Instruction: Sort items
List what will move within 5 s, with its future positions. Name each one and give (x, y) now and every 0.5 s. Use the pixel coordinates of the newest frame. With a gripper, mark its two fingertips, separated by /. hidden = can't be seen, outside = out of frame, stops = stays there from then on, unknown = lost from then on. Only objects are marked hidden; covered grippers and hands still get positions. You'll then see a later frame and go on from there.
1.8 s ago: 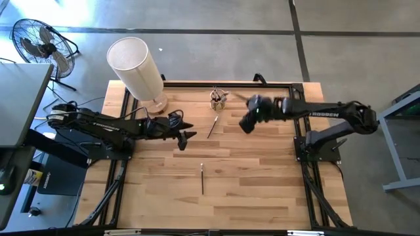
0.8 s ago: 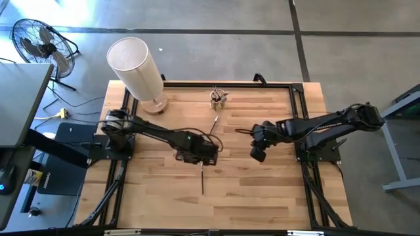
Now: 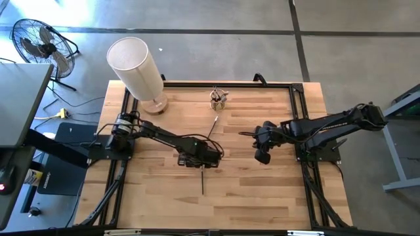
thin black-handled brush: (202, 179) (199, 177) (196, 176) (211, 158) (218, 121) (220, 89) (218, 94) (218, 95) (218, 96) (218, 96) hidden
robot's left gripper: (197, 162)/(206, 163) (199, 162)/(203, 162) (201, 162)/(201, 162) (214, 139)/(214, 139) (219, 95)/(219, 95) (235, 65)/(235, 65) (231, 76)/(231, 77) (225, 84)/(225, 84) (222, 85)/(225, 88) (225, 88)/(228, 92) (219, 112)/(223, 114)
robot's right gripper: (253, 147)/(253, 145) (253, 146)/(253, 145) (253, 147)/(253, 145) (253, 148)/(253, 146) (249, 141)/(250, 140) (246, 124)/(247, 123) (246, 115)/(247, 114) (246, 114)/(247, 113) (247, 113)/(248, 112) (247, 121)/(248, 120) (258, 132)/(258, 132)

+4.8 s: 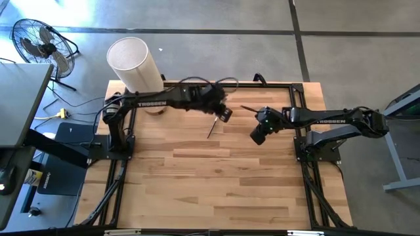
thin brush with silver ferrule: (213, 127) (213, 127) (213, 127) (213, 127) (213, 127) (213, 127) (214, 128) (215, 133) (217, 122) (219, 108) (218, 104)
robot's left gripper: (222, 105)/(226, 108) (219, 121)/(223, 122) (217, 119)/(220, 121) (217, 118)/(220, 120) (216, 114)/(220, 116) (217, 113)/(220, 115) (218, 116)/(221, 118) (221, 122)/(221, 122) (222, 118)/(222, 118) (222, 97)/(222, 97) (221, 78)/(221, 78)
robot's right gripper: (254, 130)/(254, 130) (261, 133)/(261, 133) (262, 132)/(263, 131) stops

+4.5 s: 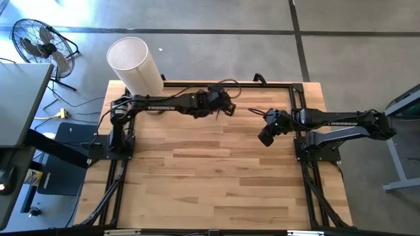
thin brush with silver ferrule: (219, 108) (218, 104) (217, 101) (217, 97) stops
robot's left gripper: (222, 97)/(222, 97) (221, 78)/(221, 78) (219, 78)/(219, 78) (220, 89)/(220, 89) (220, 90)/(225, 92) (236, 103)/(238, 106) (221, 141)/(221, 141) (196, 133)/(196, 133) (178, 138)/(178, 138) (168, 142)/(168, 142) (168, 134)/(168, 134)

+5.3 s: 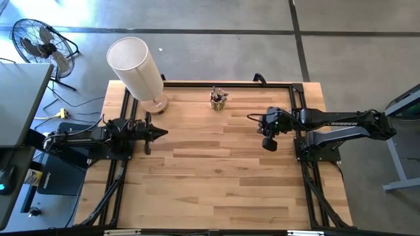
robot's right gripper: (257, 132)/(257, 131) (252, 134)/(252, 134) (260, 142)/(260, 142) (267, 141)/(267, 141) (267, 145)/(267, 145) stops

